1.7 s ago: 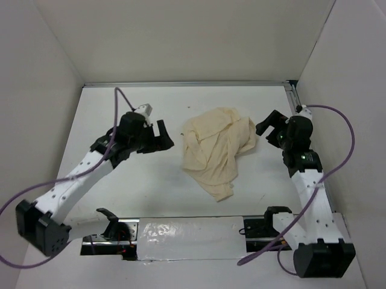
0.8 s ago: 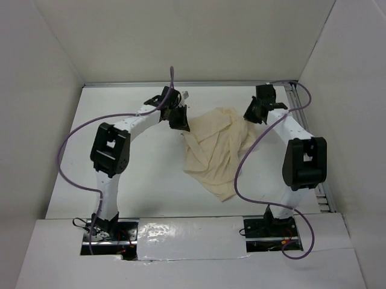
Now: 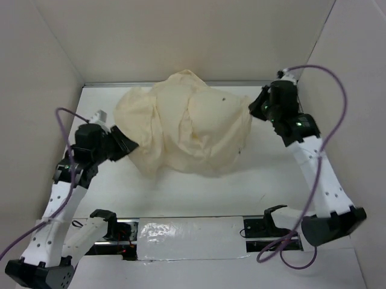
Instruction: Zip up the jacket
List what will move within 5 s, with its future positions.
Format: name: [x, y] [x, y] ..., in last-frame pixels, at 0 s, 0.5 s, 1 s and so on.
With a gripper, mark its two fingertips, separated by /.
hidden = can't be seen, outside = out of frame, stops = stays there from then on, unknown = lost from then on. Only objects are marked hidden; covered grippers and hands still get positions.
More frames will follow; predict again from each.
cream zip-up jacket: [183, 125] [181, 136] [180, 144] [180, 144] [182, 142] [183, 141] [183, 141] [183, 141] [185, 142] [190, 152] [193, 159]
robot's left gripper: [131, 147]/[137, 143] [129, 156]/[144, 143] [117, 124]/[132, 114] [134, 120]/[135, 120] [142, 107]/[149, 104] [126, 103]/[142, 96] [141, 132]/[157, 125] [147, 126]/[147, 126] [160, 130]/[160, 130] [161, 213]/[181, 216] [163, 163]/[180, 159]
robot's right gripper: [251, 106]/[251, 106] [237, 121]/[255, 126] [207, 106]/[224, 106] [204, 110]/[212, 111] [220, 93]/[220, 93] [212, 107]/[229, 111] [227, 129]/[245, 136] [232, 137]/[250, 144] [233, 138]/[251, 146] [234, 142]/[253, 150] [219, 155]/[238, 158]

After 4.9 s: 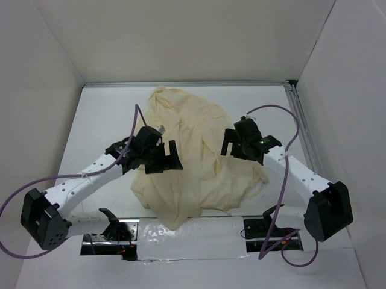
cream zip-up jacket: [193, 159] [193, 147] [194, 130] [193, 128] [192, 127] [192, 127] [192, 127] [191, 128] [190, 128] [187, 129] [182, 130]
robot's left gripper: [164, 171]/[182, 168] [171, 147]/[179, 145] [178, 118]/[191, 116] [163, 128]/[179, 125] [174, 183]/[190, 181] [190, 176]/[207, 174] [193, 173]/[193, 173] [183, 175]/[183, 175] [182, 174]/[182, 174] [182, 170]/[182, 170] [176, 176]/[184, 175]
robot's right gripper: [223, 152]/[242, 156] [223, 161]/[226, 161] [221, 135]/[228, 138] [213, 137]/[231, 139] [211, 159]/[230, 162] [245, 150]/[262, 161] [260, 153]/[275, 166] [252, 151]/[268, 158] [250, 156]/[258, 158] [245, 154]/[245, 154] [221, 179]/[221, 179]

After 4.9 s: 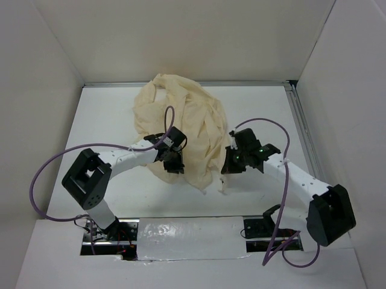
robot's left gripper: [179, 172]/[183, 172] [170, 181]/[181, 180] [168, 182]/[179, 181] [167, 184]/[177, 183] [168, 183]/[178, 182] [170, 185]/[180, 184] [176, 181]/[179, 181] [176, 179]/[176, 179] [184, 167]/[184, 167] [194, 159]/[194, 159] [193, 156]/[193, 156]
robot's right gripper: [222, 172]/[222, 172] [216, 184]/[228, 183] [217, 184]/[225, 184] [217, 187]/[223, 188] [219, 186]/[219, 186] [219, 185]/[219, 185] [220, 186]/[220, 186] [220, 185]/[220, 185] [211, 169]/[211, 169] [202, 165]/[202, 165] [202, 163]/[202, 163]

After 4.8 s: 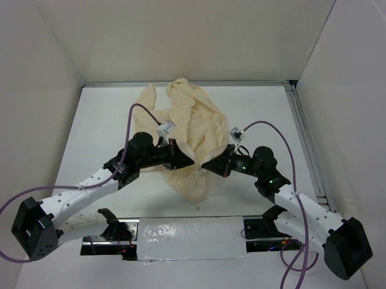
robot's left gripper: [193, 161]/[193, 161] [193, 152]/[193, 152] [195, 146]/[195, 146] [200, 146]/[200, 146] [197, 134]/[197, 134] [198, 134]/[198, 134] [198, 134]/[198, 134] [198, 136]/[198, 136] stops
robot's right gripper: [202, 164]/[202, 164] [201, 156]/[201, 156] [200, 143]/[200, 143] [204, 131]/[204, 131] [206, 135]/[206, 135] [203, 137]/[203, 137] [204, 137]/[204, 137] [204, 138]/[204, 138] stops

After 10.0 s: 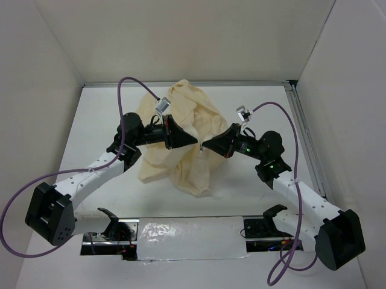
robot's left gripper: [197, 139]/[197, 139] [197, 140]/[197, 140] [197, 141]/[197, 141] [197, 141]/[197, 141] [198, 141]/[198, 141] [203, 145]/[203, 145] [202, 145]/[202, 145] [202, 147]/[202, 147] [202, 151]/[202, 151] [200, 156]/[200, 156] [200, 152]/[200, 152]
robot's right gripper: [203, 142]/[203, 142] [202, 142]/[202, 142] [202, 141]/[202, 141] [202, 140]/[202, 140] [201, 137]/[201, 137] [201, 136]/[201, 136] [203, 139]/[203, 139] [202, 140]/[202, 140] [201, 139]/[201, 139] [203, 147]/[205, 147] [203, 159]/[210, 156]

